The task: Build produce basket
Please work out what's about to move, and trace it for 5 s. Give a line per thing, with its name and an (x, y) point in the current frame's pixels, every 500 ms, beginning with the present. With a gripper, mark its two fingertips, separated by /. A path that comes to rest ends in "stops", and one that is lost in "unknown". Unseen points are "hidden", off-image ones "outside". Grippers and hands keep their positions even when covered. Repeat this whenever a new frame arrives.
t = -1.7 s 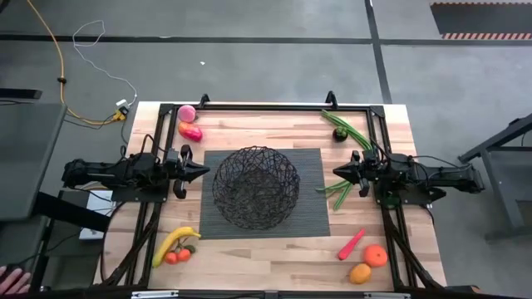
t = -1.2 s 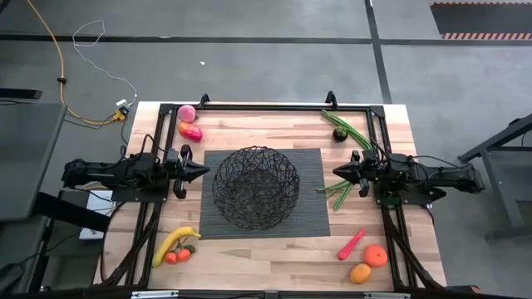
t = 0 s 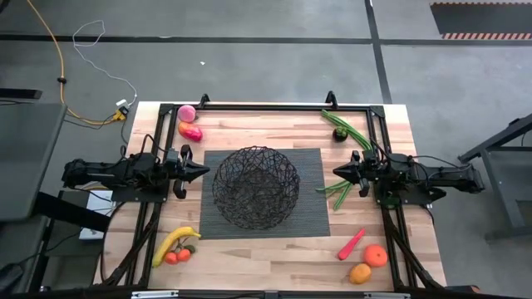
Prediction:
robot's left gripper: (209, 170)/(209, 170) (209, 170)/(209, 170) (200, 155)/(200, 155) (196, 128)/(196, 129) (196, 118)/(203, 131) (195, 110)/(207, 129) (187, 119)/(193, 137) (192, 120)/(198, 137) stops

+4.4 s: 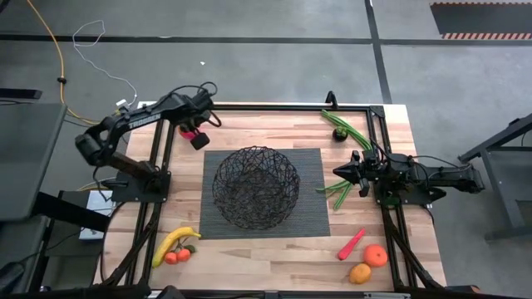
red-orange mango: (190, 131) (190, 131) (190, 131) (188, 133) (190, 130) (202, 119) (215, 107) (225, 111) (230, 136) stops
robot's left gripper: (187, 124)/(198, 139) (190, 122)/(200, 137) (190, 126)/(198, 142) (189, 127)/(193, 144) (188, 127)/(191, 144) (188, 123)/(191, 134) (218, 93)/(228, 101) (224, 113)/(226, 121) (230, 130)/(232, 140) stops
robot's right gripper: (333, 171)/(333, 171) (333, 171)/(333, 171) (333, 171)/(333, 171) (333, 171)/(333, 171) (333, 171)/(333, 171) (333, 171)/(333, 171) (333, 171)/(333, 171) (333, 171)/(333, 171) (333, 171)/(333, 171) (333, 171)/(333, 171) (358, 139)/(358, 139)

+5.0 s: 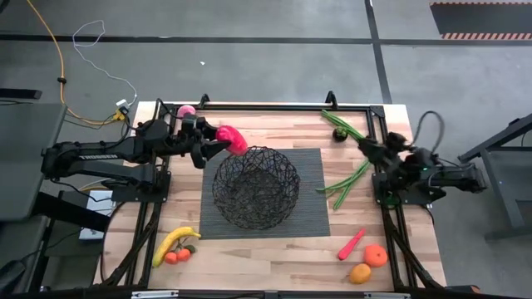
red-orange mango: (231, 140) (231, 141) (233, 146) (243, 162) (246, 172) stops
robot's left gripper: (231, 132)/(231, 142) (232, 135)/(231, 146) (232, 135)/(231, 147) (244, 162)/(248, 175) (248, 167)/(253, 179) (251, 167)/(254, 180) (248, 162)/(254, 181) (252, 149)/(256, 168) (227, 120)/(231, 141) (222, 129)/(224, 149) (223, 132)/(224, 152)
robot's right gripper: (358, 139)/(358, 139) (332, 138)/(332, 138) (314, 148)/(314, 148) (314, 147)/(314, 147) (314, 147)/(314, 147) (314, 147)/(314, 147) (314, 147)/(314, 147) (316, 142)/(316, 142) (318, 135)/(318, 135) (318, 135)/(318, 135) (317, 127)/(319, 125)

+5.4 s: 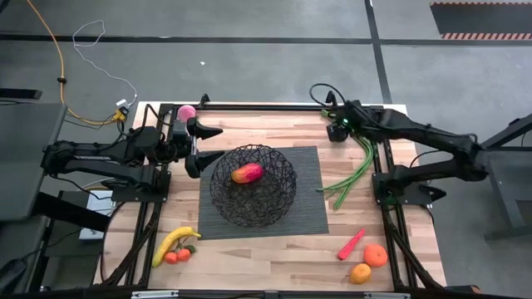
dark mangosteen: (340, 134) (340, 134) (341, 133) (342, 133) (342, 133) (341, 130) (322, 123) (294, 139) (284, 150) (270, 169) (271, 174)
robot's right gripper: (335, 126)/(351, 121) (337, 129)/(353, 127) (338, 130)/(347, 130) (343, 129)/(344, 129) (344, 128)/(345, 128) (345, 127)/(345, 127) (326, 112)/(326, 112) (306, 135)/(306, 135) (290, 143)/(290, 143) (273, 169)/(273, 169) (273, 169)/(273, 169)

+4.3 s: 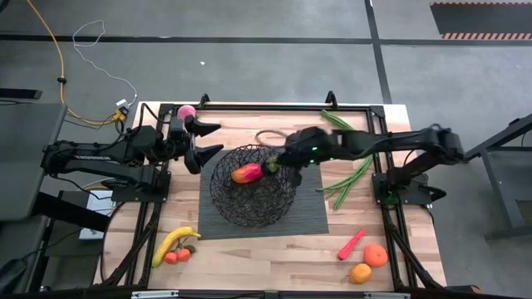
dark mangosteen: (270, 167) (270, 172) (271, 176) stops
robot's right gripper: (276, 162)/(276, 162) (272, 172)/(273, 172) (273, 169)/(274, 167) (271, 160)/(276, 150) (301, 147)/(307, 140) (305, 148)/(309, 139) (305, 146)/(309, 139) (342, 126)/(353, 122) (348, 134)/(358, 130) (350, 140)/(359, 135) (341, 143)/(349, 138)

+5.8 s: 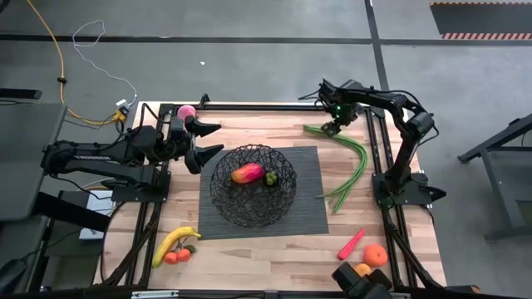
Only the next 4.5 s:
long green beans: (347, 164) (347, 164) (347, 164) (347, 164) (347, 164) (347, 164) (347, 164) (348, 164) (343, 160) (328, 150)
robot's right gripper: (337, 134)/(345, 127) (333, 134)/(342, 127) (324, 133)/(336, 124) (318, 134)/(328, 124) (318, 136)/(328, 126) (316, 136)/(326, 126) (316, 139)/(327, 129) (319, 136)/(326, 130) (329, 125)/(330, 125) (317, 106)/(317, 106)

